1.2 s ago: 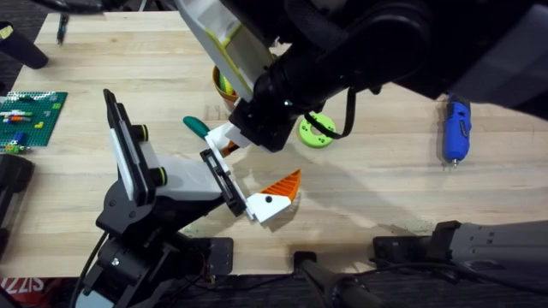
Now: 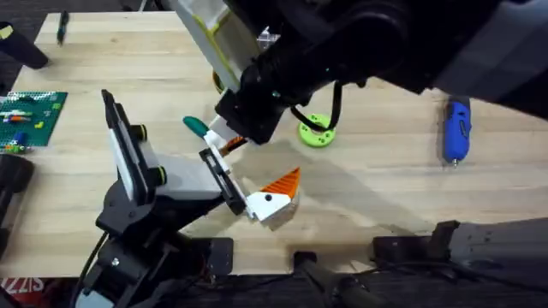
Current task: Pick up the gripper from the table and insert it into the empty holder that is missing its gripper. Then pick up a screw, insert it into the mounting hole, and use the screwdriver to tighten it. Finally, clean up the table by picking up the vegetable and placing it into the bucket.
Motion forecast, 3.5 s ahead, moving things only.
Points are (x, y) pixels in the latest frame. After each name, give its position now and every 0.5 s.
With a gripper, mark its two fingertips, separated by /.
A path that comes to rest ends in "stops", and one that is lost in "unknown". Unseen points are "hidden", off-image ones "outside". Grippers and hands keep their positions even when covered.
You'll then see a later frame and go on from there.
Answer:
right gripper: (250, 92)/(255, 75) (251, 92)/(256, 75) (247, 95)/(256, 73) (245, 97)/(255, 71) (247, 104)/(262, 77) (260, 112)/(283, 86) (312, 121)/(347, 96) (313, 126)/(326, 105)

